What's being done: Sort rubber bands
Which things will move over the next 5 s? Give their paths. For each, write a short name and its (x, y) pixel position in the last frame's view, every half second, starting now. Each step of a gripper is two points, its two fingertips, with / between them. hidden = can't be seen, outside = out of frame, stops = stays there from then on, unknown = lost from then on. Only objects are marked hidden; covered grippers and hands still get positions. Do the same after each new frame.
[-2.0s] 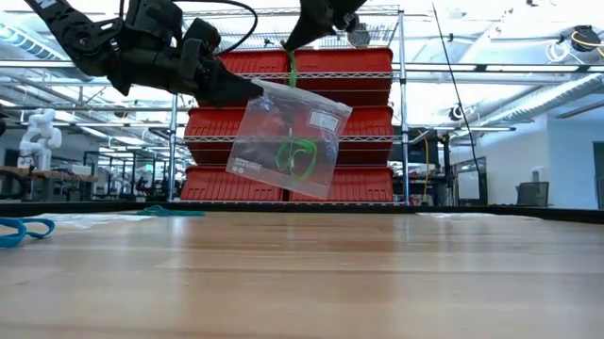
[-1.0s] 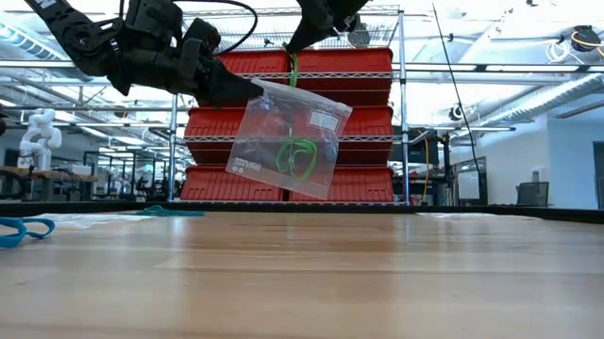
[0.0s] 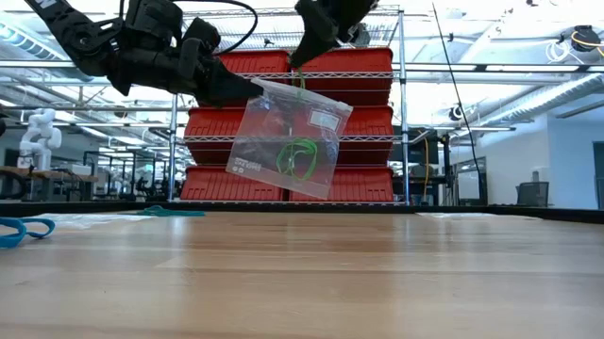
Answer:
clear zip bag: (289, 139) (289, 139) (285, 145) (282, 152) (276, 186) (275, 184) (278, 213) stops
clear zip bag: (462, 216) (462, 216) (462, 216) (462, 216) (462, 216) (462, 216) (462, 216) (462, 216) (462, 216) (444, 204) (398, 176)
green rubber band: (297, 158) (293, 161) (293, 165) (293, 169) (284, 208) (288, 202) (281, 213) stops
green rubber band: (299, 98) (306, 127) (305, 143) (304, 159) (293, 200) (293, 202) (285, 213) stops
robot's left gripper: (261, 91)/(261, 91) (261, 91)/(261, 91) (261, 91)/(261, 91) (259, 104)/(259, 104) (252, 158)/(252, 158) (254, 151)/(257, 150) (252, 132)/(255, 130) (256, 130)/(258, 128) (257, 129)/(259, 126) (258, 128)/(259, 126) (263, 121)/(262, 118)
robot's right gripper: (293, 66)/(293, 66) (292, 96)/(292, 96) (284, 96)/(290, 98) (328, 95)/(331, 99) (388, 178)/(388, 178) (452, 201)/(450, 195) (495, 225)/(488, 215) (457, 204)/(457, 204) (478, 214)/(472, 204) (471, 223)/(469, 220) (405, 155)/(405, 155)

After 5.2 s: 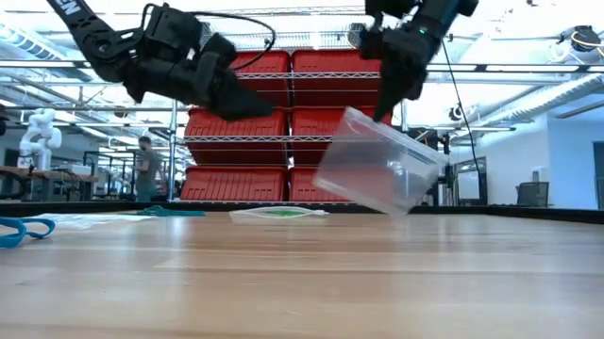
clear zip bag: (379, 165) (356, 159) (337, 153) (334, 152) (336, 152) (337, 153) (343, 156) (352, 158) (351, 158) (369, 162) (392, 168)
robot's left gripper: (274, 111)/(273, 105) (300, 112)/(297, 103) (309, 98)/(307, 89) (309, 90)/(309, 90) (308, 93)/(308, 93) (309, 94)/(309, 94) (306, 93)/(306, 93) (309, 84)/(307, 78) (324, 100)/(324, 94) (324, 95)/(324, 95) (319, 90)/(319, 90)
robot's right gripper: (373, 121)/(373, 121) (341, 105)/(341, 105) (338, 100)/(338, 100) (335, 98)/(335, 98) (316, 80)/(319, 87) (316, 102)/(317, 103) (336, 116)/(336, 116) (329, 111)/(329, 111) (328, 110)/(328, 110) (329, 111)/(329, 111) (356, 127)/(356, 127)

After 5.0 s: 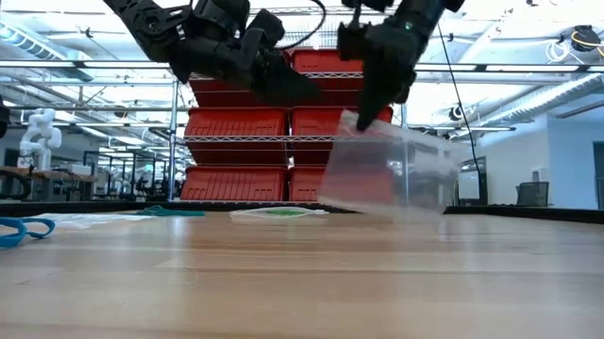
clear zip bag: (392, 168) (380, 163) (368, 160) (359, 157) (359, 156) (356, 155) (342, 144) (324, 143) (310, 142) (300, 136) (295, 135)
robot's left gripper: (319, 90)/(319, 90) (313, 91)/(312, 90) (325, 103)/(323, 95) (329, 96)/(329, 95) (328, 97)/(328, 97) (329, 96)/(329, 96) (319, 82)/(319, 82) (303, 76)/(303, 76) (284, 88)/(284, 88) (281, 75)/(281, 75) (281, 74)/(281, 74)
robot's right gripper: (356, 127)/(356, 127) (356, 121)/(356, 121) (340, 111)/(341, 112) (334, 107)/(334, 108) (335, 91)/(338, 98) (339, 97)/(339, 97) (367, 112)/(367, 112) (404, 124)/(404, 124) (337, 87)/(338, 89) (317, 92)/(317, 93) (309, 97)/(309, 97)

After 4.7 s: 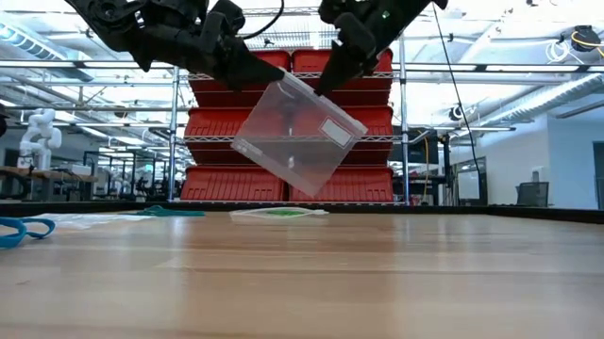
clear zip bag: (298, 135) (293, 135) (282, 134) (260, 132) (240, 130) (230, 136) (213, 126) (200, 117) stops
robot's left gripper: (281, 74)/(281, 74) (282, 70)/(282, 70) (276, 91)/(276, 91) (278, 83)/(278, 83) (253, 77)/(253, 77) (229, 88)/(229, 88) (201, 85)/(201, 85) (180, 72)/(180, 72) stops
robot's right gripper: (314, 93)/(314, 93) (300, 116)/(300, 116) (281, 107)/(286, 111) (264, 117)/(265, 117) (242, 112)/(250, 119) (246, 96)/(255, 105) (249, 86)/(257, 95) (184, 144)/(199, 150) (160, 189)/(181, 188) (177, 215)/(191, 214) (195, 218)/(195, 218)

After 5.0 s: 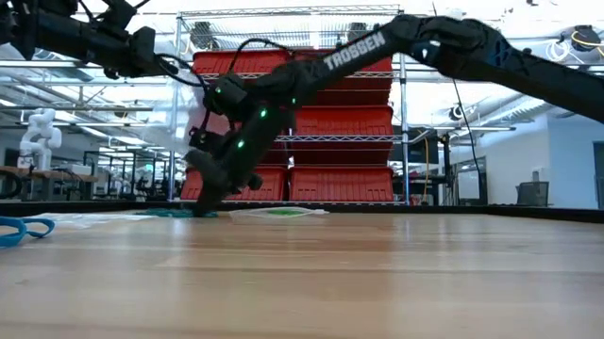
teal rubber band: (171, 214) (227, 216) (259, 220) stops
teal rubber band: (184, 213) (263, 206) (361, 207) (413, 179) (409, 157) (411, 162) (369, 187) (353, 189) (343, 210) (373, 207) (402, 212)
teal rubber band: (175, 213) (271, 218) (327, 221) (345, 220) (360, 216) (400, 217) (401, 219) (379, 221) (381, 221) (388, 222) (391, 222)
robot's right gripper: (195, 218)/(195, 218) (290, 188)/(290, 188) (389, 180)/(389, 180) (431, 140)/(431, 140) (409, 104)/(409, 104) (414, 101)/(414, 101) (341, 168)/(341, 168) (345, 162)/(345, 162) (319, 187)/(319, 187) (370, 186)/(370, 186) (431, 192)/(432, 192)

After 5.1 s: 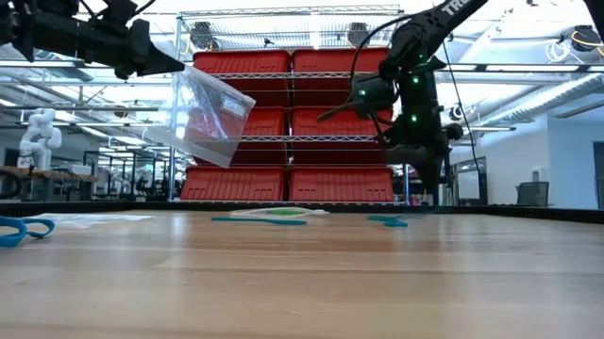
clear zip bag: (203, 117) (203, 119) (203, 121) (204, 123) (206, 124) (216, 128) (232, 121) (241, 110) stops
teal rubber band: (392, 222) (392, 222) (392, 222) (377, 213) (344, 189) (288, 125) (267, 61) (267, 61) (264, 72) (261, 94) (263, 106)
robot's left gripper: (185, 70)/(185, 70) (185, 72)/(185, 72) (187, 75)/(187, 75) (187, 76)/(187, 76) (189, 78)/(189, 78) (200, 83)/(200, 83) (209, 73)/(209, 73) (218, 63)/(218, 63) stops
robot's right gripper: (431, 194)/(433, 193) (388, 187)/(403, 188) (384, 219)/(400, 216) (381, 232)/(382, 232) (331, 179)/(331, 179) (277, 90)/(277, 90) (262, 31)/(262, 31) (262, 29)/(262, 29) (256, 39)/(256, 39) (254, 64)/(254, 64) (259, 75)/(259, 75)

